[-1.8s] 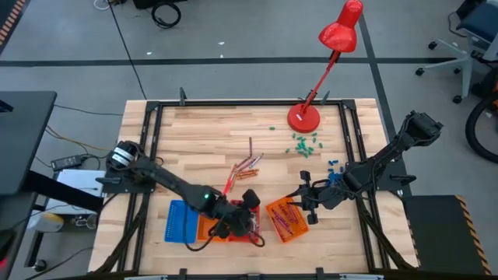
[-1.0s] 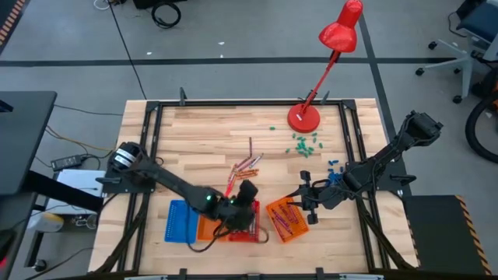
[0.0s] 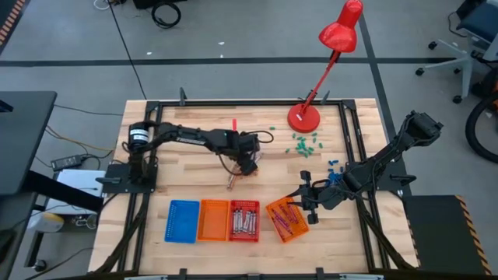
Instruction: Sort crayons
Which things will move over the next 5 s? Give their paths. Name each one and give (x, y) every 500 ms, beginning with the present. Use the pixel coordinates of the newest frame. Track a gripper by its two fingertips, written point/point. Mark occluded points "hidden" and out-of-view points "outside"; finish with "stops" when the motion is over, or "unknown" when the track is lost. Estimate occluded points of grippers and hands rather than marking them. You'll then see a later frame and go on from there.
purple crayon: hidden hidden hidden hidden hidden (284, 194) (290, 207) (289, 217) (287, 222) stops
robot's left gripper: (244, 154)/(246, 158) (243, 158)/(245, 162) (243, 161)/(244, 162) (246, 160)/(247, 160) (265, 176)/(265, 177) (286, 195)/(286, 197) (294, 204)/(293, 206) (289, 218)/(288, 219) (289, 216)/(287, 219) (287, 196)/(285, 203) (257, 158)/(259, 164)
robot's right gripper: (288, 202)/(287, 197) (288, 202)/(287, 197) (288, 202)/(287, 197) (288, 202)/(287, 197) (288, 194)/(288, 189) (290, 179)/(292, 174) (297, 170)/(299, 166) stops

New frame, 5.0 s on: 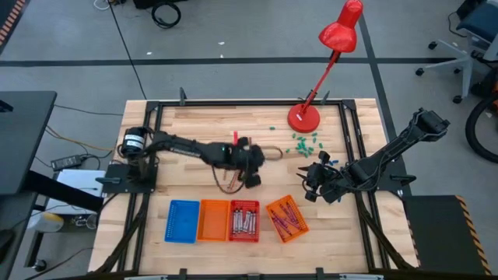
purple crayon: (251, 147) hidden hidden hidden hidden hidden (283, 204) hidden hidden (283, 218) (283, 218)
robot's left gripper: (257, 158)/(259, 164) (249, 145)/(253, 148) (247, 145)/(252, 150) (246, 152)/(247, 153) (248, 154)/(249, 155) (274, 181)/(274, 182) (284, 204)/(283, 206) (288, 215)/(287, 217) (288, 199)/(284, 204) (264, 163)/(264, 170) (260, 149)/(263, 155)

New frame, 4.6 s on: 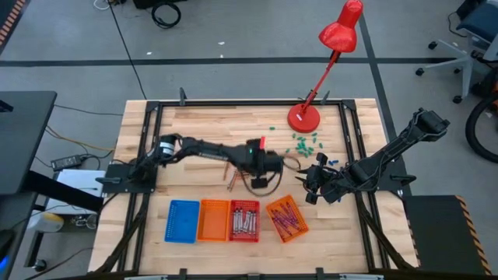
robot's left gripper: (261, 159)/(261, 166) (260, 151)/(263, 157) (258, 158)/(259, 160) (261, 159)/(261, 160) (254, 181)/(254, 182) (231, 201)/(231, 202) (229, 206)/(229, 207) (215, 205)/(216, 206) (216, 209)/(217, 210) (217, 213)/(221, 215) (229, 209)/(235, 215)

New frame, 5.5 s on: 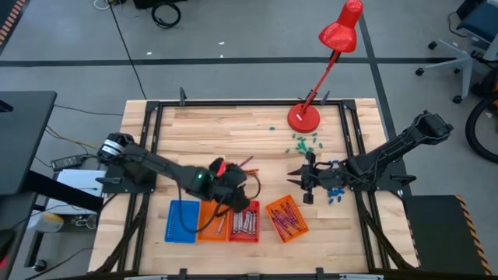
robot's left gripper: (241, 176)/(245, 183) (230, 166)/(236, 171) (223, 166)/(229, 171) (223, 167)/(228, 172) (219, 173)/(224, 177) (224, 175)/(225, 175) (225, 172)/(225, 174) (221, 169)/(222, 170) (213, 188)/(214, 190) (184, 220)/(185, 221) (177, 220)/(183, 224)
robot's right gripper: (287, 179)/(288, 174) (289, 186)/(289, 181) (289, 186)/(289, 181) (289, 186)/(289, 181) (289, 186)/(289, 181) (289, 184)/(289, 179) (283, 162)/(284, 157) (279, 150)/(281, 146) (278, 157)/(280, 153) (272, 161)/(273, 156) (271, 160)/(272, 155)

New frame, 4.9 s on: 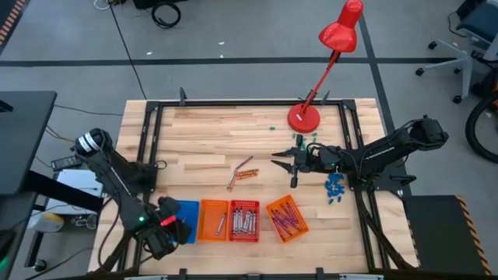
purple crayon: (244, 163) (244, 163) (244, 163) (244, 163) (244, 163) (245, 164) (272, 152) (279, 153) (282, 157) (281, 161) (279, 170)
robot's left gripper: (176, 222)/(180, 225) (196, 193)/(202, 197) (227, 166)/(232, 170) (243, 157)/(247, 162) (243, 160)/(246, 164) (246, 164)/(246, 165) (271, 153)/(271, 154) (280, 154)/(280, 155) (281, 156)/(281, 158) stops
robot's right gripper: (271, 160)/(272, 155) (271, 165)/(272, 160) (273, 170)/(273, 165) (276, 174)/(275, 169) (278, 175)/(278, 170) (278, 176)/(278, 171) (278, 174)/(278, 170) (274, 164)/(276, 157) (273, 169)/(273, 161) (273, 163)/(273, 160) (273, 163)/(273, 161)

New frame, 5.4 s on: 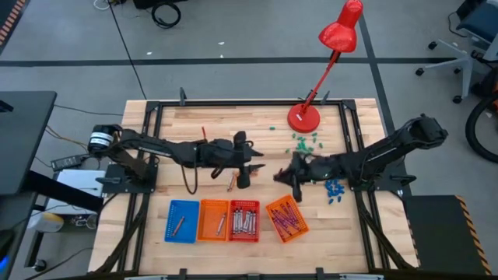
purple crayon: (276, 178) hidden hidden (282, 221) stops
robot's left gripper: (264, 155)/(265, 165) (256, 167)/(257, 176) (252, 180)/(252, 189) (249, 181)/(249, 190) (240, 166)/(243, 174) (230, 172)/(233, 179) (228, 174)/(232, 180) (228, 173)/(233, 180) (227, 173)/(231, 179) (224, 177)/(226, 179) (224, 177)/(224, 178)
robot's right gripper: (273, 177)/(273, 175) (286, 216)/(286, 215) (284, 231)/(285, 229) (288, 212)/(290, 207) (286, 184)/(288, 178) (281, 180)/(282, 174) stops

